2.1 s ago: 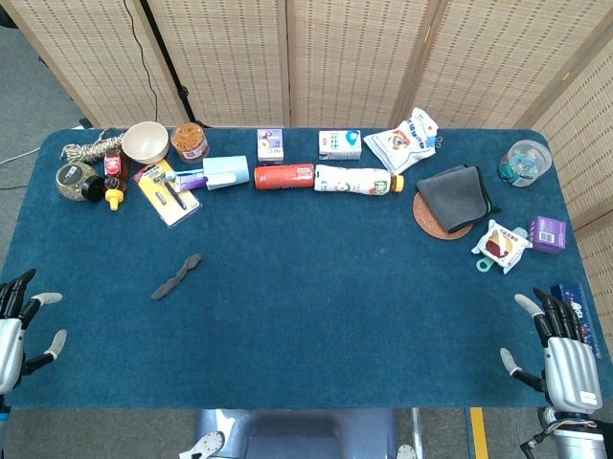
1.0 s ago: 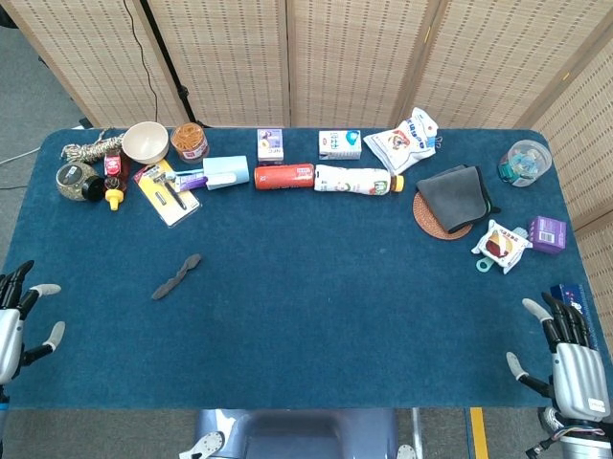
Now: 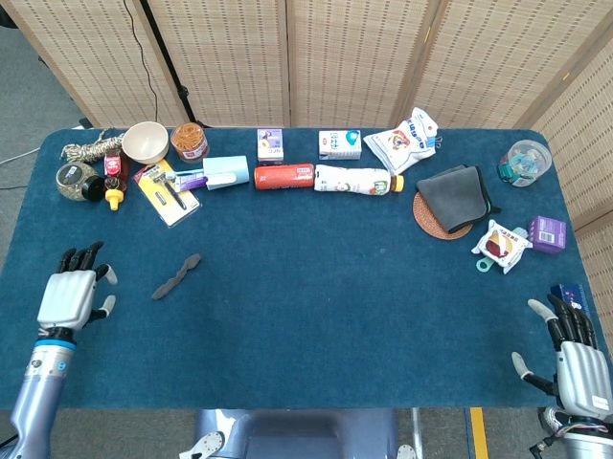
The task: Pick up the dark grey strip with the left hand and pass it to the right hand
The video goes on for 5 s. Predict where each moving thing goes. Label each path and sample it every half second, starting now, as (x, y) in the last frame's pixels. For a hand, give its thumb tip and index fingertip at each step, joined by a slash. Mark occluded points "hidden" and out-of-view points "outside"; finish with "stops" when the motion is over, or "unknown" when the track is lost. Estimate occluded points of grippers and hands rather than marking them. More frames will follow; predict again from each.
left hand: (113, 297)/(115, 282) (134, 291)/(136, 277) (150, 293)/(151, 278) (159, 296)/(159, 280) (161, 298)/(161, 282) (163, 300)/(163, 284) (169, 299)/(169, 282) (170, 297)/(170, 283) (168, 295)/(169, 285) (165, 294)/(167, 286) (156, 290)/(159, 284)
right hand: (514, 354)/(530, 301) (518, 354)/(534, 303) (522, 356)/(539, 305) (529, 360)/(546, 310) (533, 363)/(550, 313) (533, 365)/(548, 316) stops

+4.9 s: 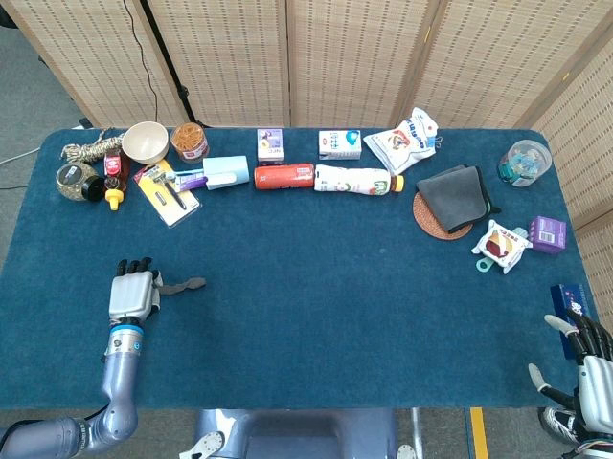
dark grey strip: (178, 287) (175, 285) (172, 277) (181, 263) (204, 251) (229, 249) (256, 250) (276, 247) (295, 246) (314, 250) (330, 256)
left hand: (157, 291)/(160, 285) (153, 285)/(157, 282) (149, 273)/(154, 270) (157, 256)/(163, 253) (182, 241)/(188, 239) (207, 237)/(214, 235) (236, 235)/(242, 234) (257, 231)/(264, 231) (278, 229)/(284, 230) (299, 233)/(306, 234) (316, 239)/(323, 241)
right hand: (531, 365)/(546, 317) (527, 363)/(542, 315) (522, 360)/(535, 312) (506, 355)/(514, 310) (483, 344)/(487, 298) (461, 338)/(461, 297) (432, 327)/(429, 294) (397, 317)/(393, 290) (377, 303)/(374, 277) (360, 294)/(358, 269) (348, 291)/(346, 265)

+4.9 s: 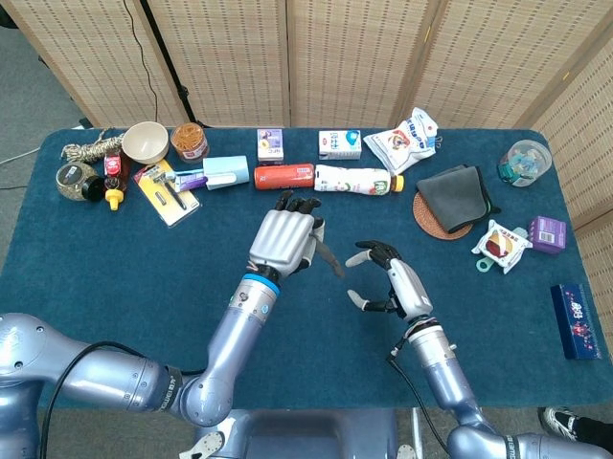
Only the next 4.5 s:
dark grey strip: (329, 255) (336, 261) (338, 266) (338, 269) (336, 269) (335, 269) (334, 267) (330, 262) (324, 255) (314, 248)
left hand: (314, 238)/(321, 240) (323, 244)/(329, 246) (326, 248)/(332, 251) (326, 252)/(332, 255) (325, 253)/(331, 256) (324, 253)/(330, 256) (321, 249)/(327, 252) (311, 237)/(317, 241) (289, 217)/(296, 222) (255, 197)/(262, 202)
right hand: (349, 292)/(347, 265) (345, 291)/(343, 264) (342, 289)/(341, 266) (341, 288)/(342, 269) (340, 286)/(342, 271) (340, 285)/(342, 273) (343, 286)/(344, 275) (348, 288)/(350, 278) (355, 292)/(359, 283) (371, 297)/(374, 290)

